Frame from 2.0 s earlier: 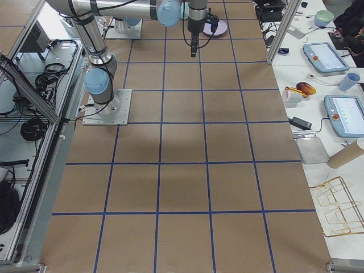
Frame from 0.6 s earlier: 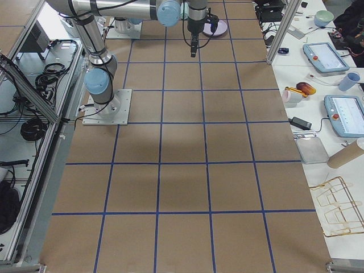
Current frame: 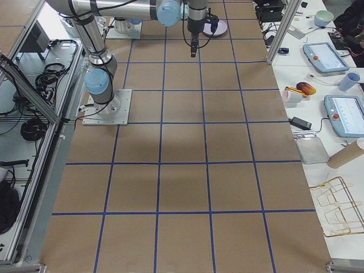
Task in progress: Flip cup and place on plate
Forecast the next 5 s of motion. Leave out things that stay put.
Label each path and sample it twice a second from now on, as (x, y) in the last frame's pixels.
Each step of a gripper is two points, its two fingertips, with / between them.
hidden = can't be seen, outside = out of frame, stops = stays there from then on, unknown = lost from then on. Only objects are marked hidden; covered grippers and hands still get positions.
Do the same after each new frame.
mint green cup: hidden hidden hidden hidden hidden hidden hidden (214, 3) (216, 7) (216, 11) (215, 15)
right gripper: outside outside outside outside outside outside outside (214, 5)/(213, 1) (215, 10)/(214, 5) (214, 14)/(214, 9) (214, 19)/(213, 13)

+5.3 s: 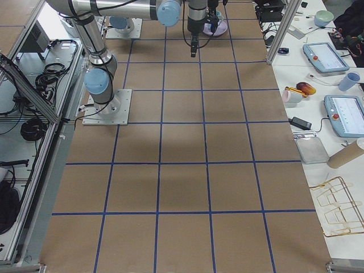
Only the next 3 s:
right gripper: (213, 21)/(213, 16) (214, 19)/(213, 13) (213, 15)/(212, 9) (212, 6)/(212, 1) outside outside outside

